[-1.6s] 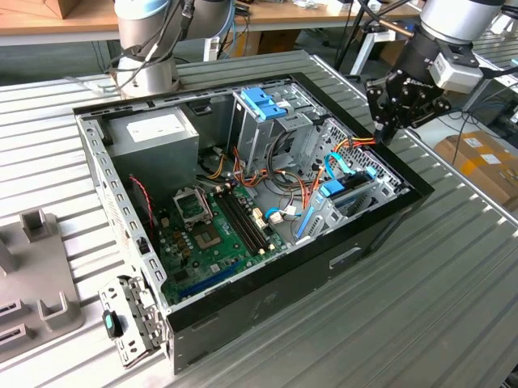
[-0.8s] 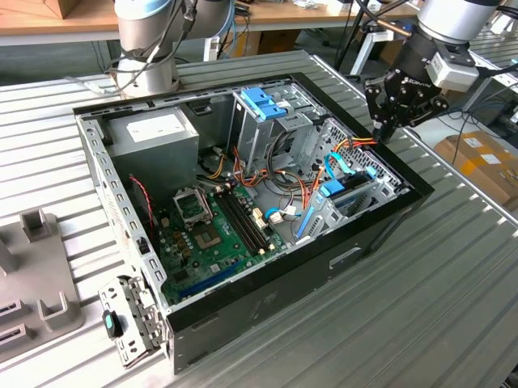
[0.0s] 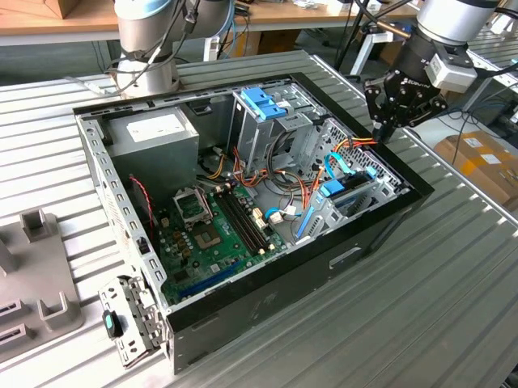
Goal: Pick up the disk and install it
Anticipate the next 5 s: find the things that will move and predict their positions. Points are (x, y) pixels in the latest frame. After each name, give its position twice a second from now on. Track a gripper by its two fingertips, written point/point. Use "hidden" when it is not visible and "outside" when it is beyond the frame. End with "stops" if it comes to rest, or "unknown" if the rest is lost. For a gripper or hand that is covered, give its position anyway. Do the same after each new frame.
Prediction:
multicolored SATA power cable: (340, 152) (340, 152) (340, 152) (340, 152) (340, 151) (341, 149) (340, 149) (334, 152) (329, 154) stops
gripper: (377, 135)/(384, 136) (376, 135)/(384, 136) (379, 135)/(382, 136) (379, 135)/(382, 136) (379, 135)/(382, 136) (381, 131)/(385, 132) (380, 132)/(384, 132) (374, 134)/(378, 134) (365, 138)/(368, 138) stops

